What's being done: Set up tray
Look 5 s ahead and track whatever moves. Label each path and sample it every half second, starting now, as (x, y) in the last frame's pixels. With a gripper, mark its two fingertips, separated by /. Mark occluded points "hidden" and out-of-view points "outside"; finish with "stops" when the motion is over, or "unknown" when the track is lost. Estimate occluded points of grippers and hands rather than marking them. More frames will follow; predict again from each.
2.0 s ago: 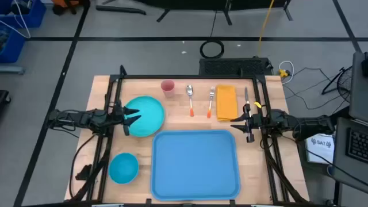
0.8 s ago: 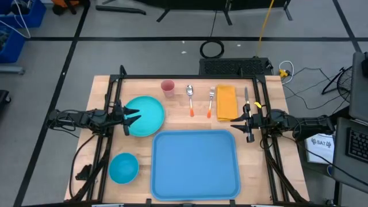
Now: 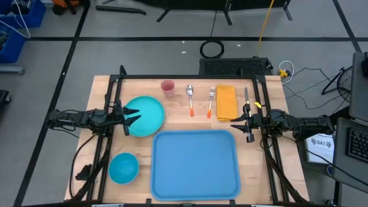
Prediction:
robot's left gripper: (140, 111)/(141, 115) (140, 111)/(141, 115) (140, 111)/(141, 115) (140, 110)/(141, 115) (140, 110)/(141, 115) (139, 109)/(141, 114) (139, 105)/(141, 108) (151, 89)/(153, 91) (162, 85)/(163, 85) (158, 81)/(161, 82) (159, 84)/(164, 87)
robot's right gripper: (231, 125)/(230, 121) (231, 125)/(230, 121) (231, 125)/(230, 121) (231, 125)/(230, 121) (231, 125)/(230, 121) (231, 125)/(230, 121) (231, 123)/(230, 119) (232, 110)/(233, 107) stops

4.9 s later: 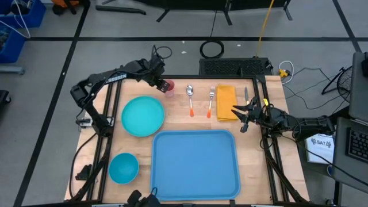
pink cup: (168, 89) (168, 89) (170, 90) (167, 113) (165, 137) (165, 143) stops
robot's left gripper: (159, 83)/(163, 86) (162, 84)/(166, 87) (167, 85)/(167, 85) (167, 113)/(167, 113) (164, 133)/(164, 133) (163, 136)/(163, 136) (164, 136)/(164, 136) (163, 137)/(163, 137) (163, 136)/(165, 139) (158, 128)/(160, 132) (139, 127)/(142, 131)

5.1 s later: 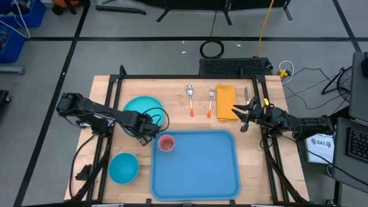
teal plate: (143, 116) (143, 115) (143, 114) (143, 113) (143, 111) (141, 111) (140, 107) (162, 100) (189, 120) (196, 144) (199, 160)
robot's left gripper: (137, 128)/(140, 132) (141, 133)/(143, 137) (139, 131)/(141, 135) (144, 129)/(147, 133) (146, 127)/(148, 132) (146, 127)/(148, 131) (149, 124)/(149, 124) (167, 116)/(167, 116) (187, 139)/(187, 139) (188, 163)/(188, 164) (188, 178)/(187, 178)

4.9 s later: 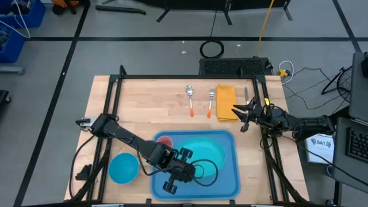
teal plate: (200, 158) (198, 167) (198, 169) (197, 171) (195, 171) (192, 168) (190, 167) (188, 168) (183, 170) (182, 171) (181, 172)
robot's left gripper: (188, 176)/(187, 176) (187, 184)/(187, 184) (184, 188)/(184, 188) (184, 192)/(184, 192) (183, 188)/(182, 189) (181, 189)/(181, 191) (180, 189)/(179, 191) (178, 190)/(177, 193) (175, 193)/(174, 196) stops

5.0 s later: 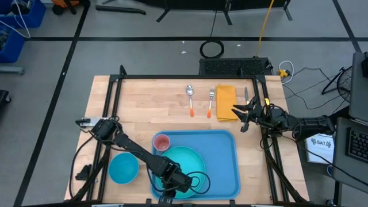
robot's left gripper: (175, 194)/(173, 198) (168, 166)/(168, 170) (160, 153)/(161, 156) (161, 151)/(162, 154) (161, 150)/(161, 154) (159, 149)/(160, 152) (160, 148)/(160, 152) (147, 161)/(148, 164) (138, 156)/(141, 158) (136, 157)/(140, 156) (134, 161)/(137, 161)

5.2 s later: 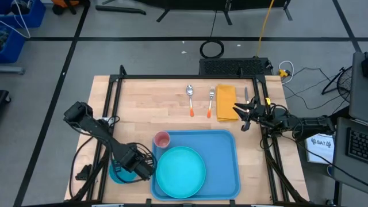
blue bowl: (124, 168) (128, 167) (130, 167) (134, 166) (134, 166) (134, 166) (135, 165) (139, 160) (145, 160) (154, 162) (164, 164)
robot's left gripper: (134, 165)/(137, 164) (137, 167)/(140, 167) (141, 164)/(144, 164) (145, 165)/(148, 165) (147, 167)/(150, 167) (147, 166)/(150, 166) (147, 166)/(151, 166) (151, 163)/(151, 163) (156, 165)/(156, 166) (172, 164)/(172, 164) (177, 172)/(177, 172)

